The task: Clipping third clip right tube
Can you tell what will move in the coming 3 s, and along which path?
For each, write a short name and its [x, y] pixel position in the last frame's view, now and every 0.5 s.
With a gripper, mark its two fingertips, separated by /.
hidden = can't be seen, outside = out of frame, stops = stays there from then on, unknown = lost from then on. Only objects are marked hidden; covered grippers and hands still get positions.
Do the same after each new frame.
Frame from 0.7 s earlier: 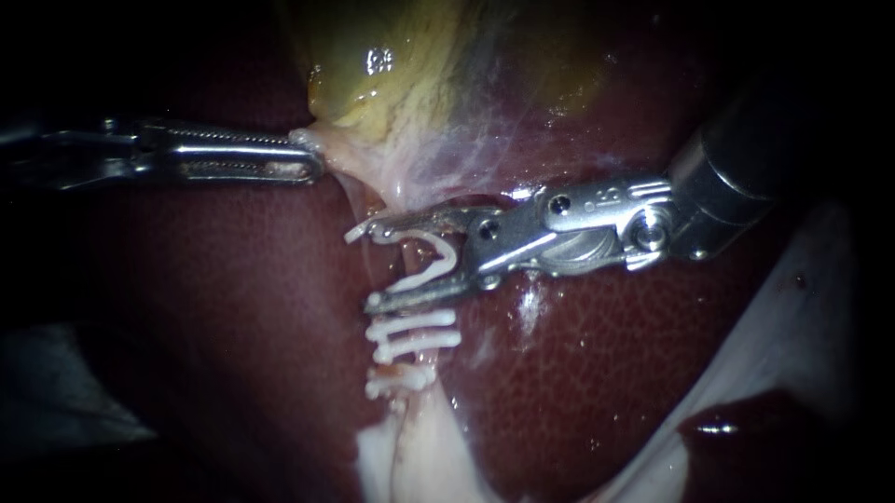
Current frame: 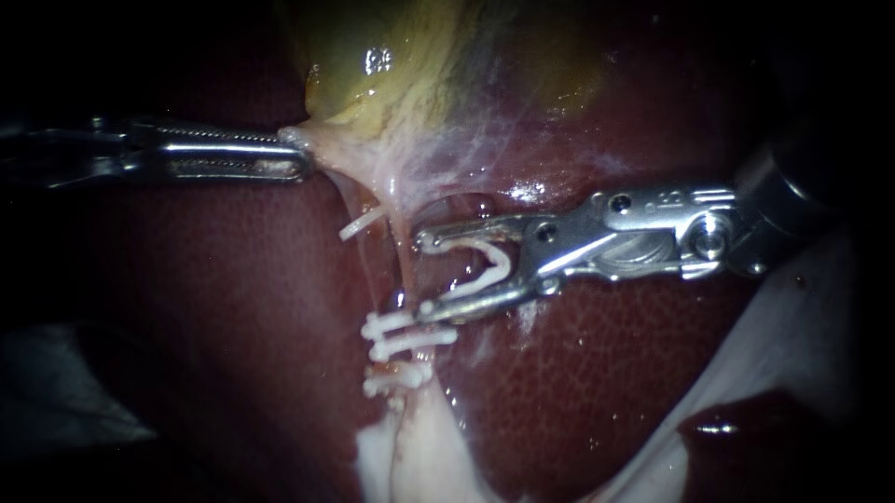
white surgical clip: [471, 271] [451, 275] [431, 278] [397, 263] [394, 254] [389, 258] [386, 260]
right gripper: [421, 240]/[420, 312] [402, 247]/[401, 309] [383, 254]/[382, 307] [348, 239]/[348, 294] [343, 229]/[343, 284] [337, 247]/[337, 278] [333, 257]/[334, 274]

